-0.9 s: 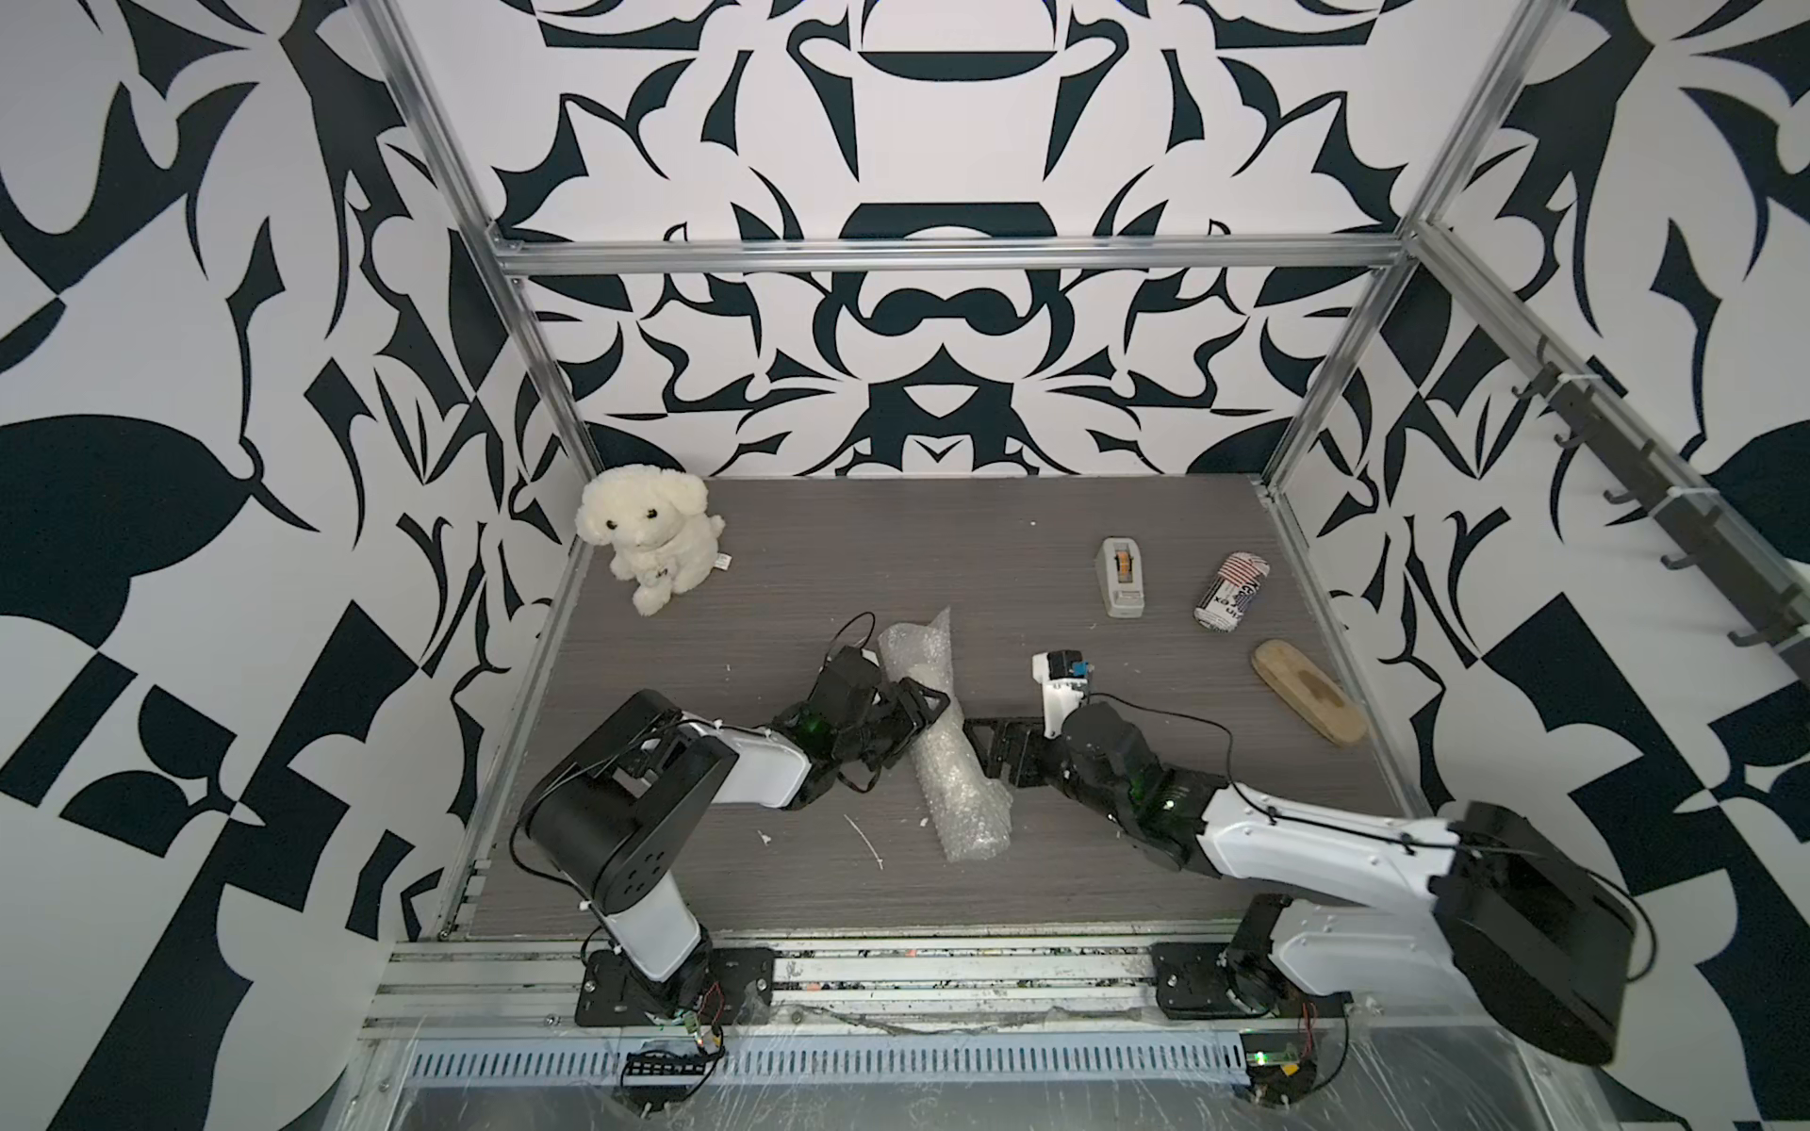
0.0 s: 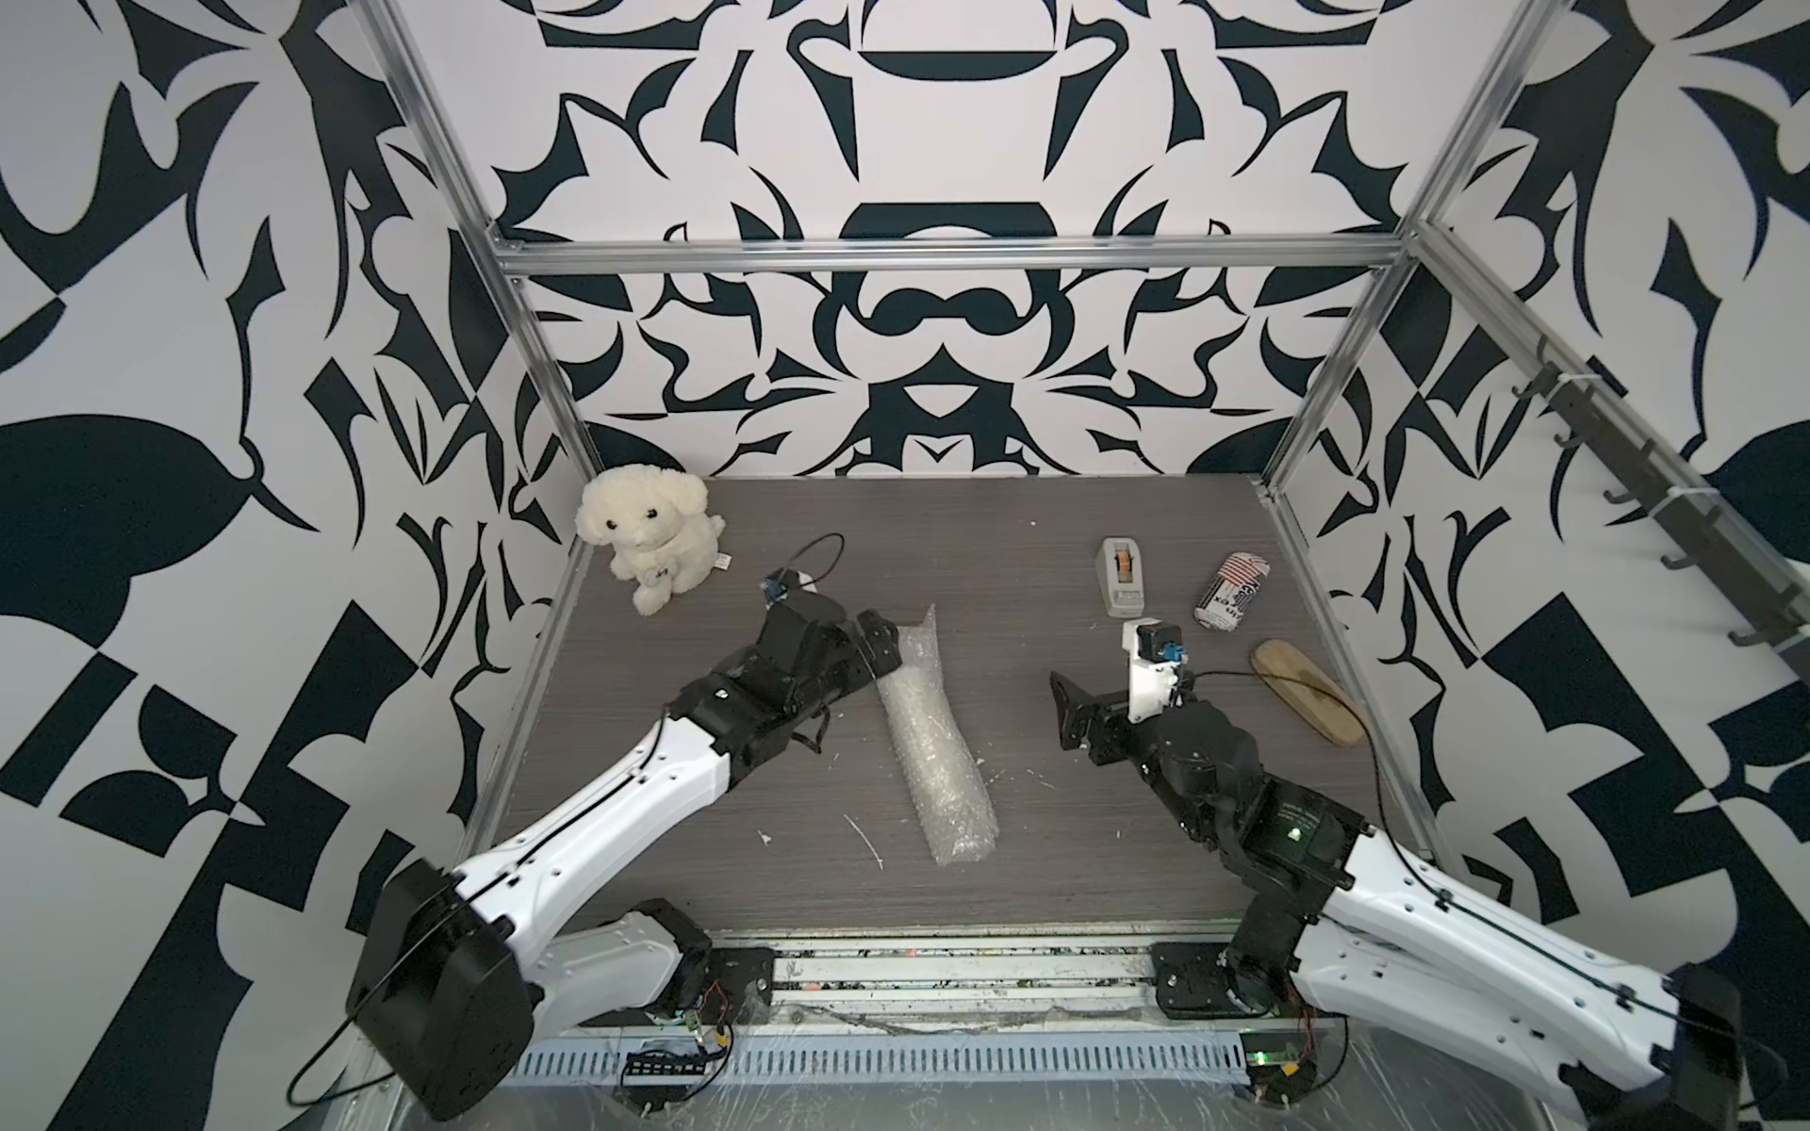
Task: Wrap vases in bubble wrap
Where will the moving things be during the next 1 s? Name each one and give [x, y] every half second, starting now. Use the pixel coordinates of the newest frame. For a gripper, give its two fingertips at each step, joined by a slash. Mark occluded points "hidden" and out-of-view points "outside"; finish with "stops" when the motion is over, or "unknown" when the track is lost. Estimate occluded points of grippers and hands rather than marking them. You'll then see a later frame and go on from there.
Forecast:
robot's left gripper: [828, 662]/[891, 629] [621, 677]/[695, 645] [628, 673]/[698, 650]
robot's right gripper: [1055, 675]/[1128, 663] [1157, 673]/[1237, 676] [1138, 672]/[1208, 669]

